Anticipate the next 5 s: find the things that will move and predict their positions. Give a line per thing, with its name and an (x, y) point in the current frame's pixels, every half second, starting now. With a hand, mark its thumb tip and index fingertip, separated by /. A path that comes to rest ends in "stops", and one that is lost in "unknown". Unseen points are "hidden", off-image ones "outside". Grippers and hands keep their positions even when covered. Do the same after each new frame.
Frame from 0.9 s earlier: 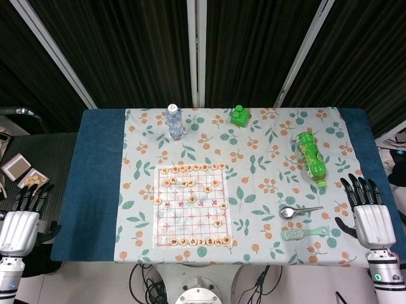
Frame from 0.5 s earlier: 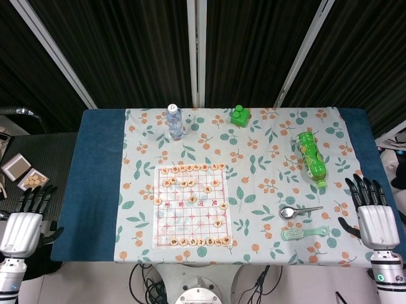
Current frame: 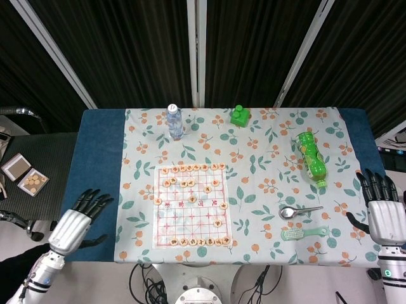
round wooden Chinese chess piece: (174, 242) (174, 242) (174, 242) (174, 242) (174, 242) (174, 242) (174, 242) (174, 241) (178, 229) (188, 225) (194, 225)
left robot hand: (107, 236)/(114, 199) (136, 257)/(151, 227) (159, 254)/(170, 231) (169, 247)/(177, 231) (171, 247)/(178, 234) (173, 247)/(178, 237) (174, 247)/(177, 239) (174, 246)/(177, 238) (178, 234)/(181, 226) (187, 230)/(191, 223) (193, 229)/(197, 222)
right robot hand: (347, 213)/(357, 172) (344, 210)/(353, 170) (348, 211)/(358, 171) (350, 212)/(362, 171) (353, 212)/(366, 172) (355, 213)/(368, 172) (355, 213)/(368, 172) (354, 213)/(367, 172) (361, 210)/(378, 170) (365, 210)/(384, 169) (366, 210)/(385, 169)

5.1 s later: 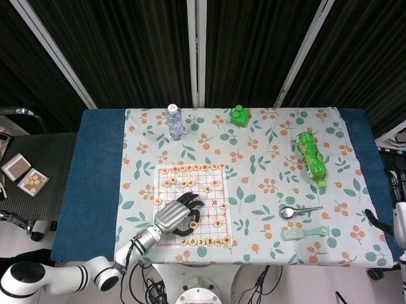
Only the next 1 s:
left robot hand: (193, 229)/(197, 222) (193, 229)/(202, 216) (157, 210)/(166, 189)
right robot hand: (365, 210)/(384, 169) (367, 208)/(385, 168) (359, 212)/(374, 172)

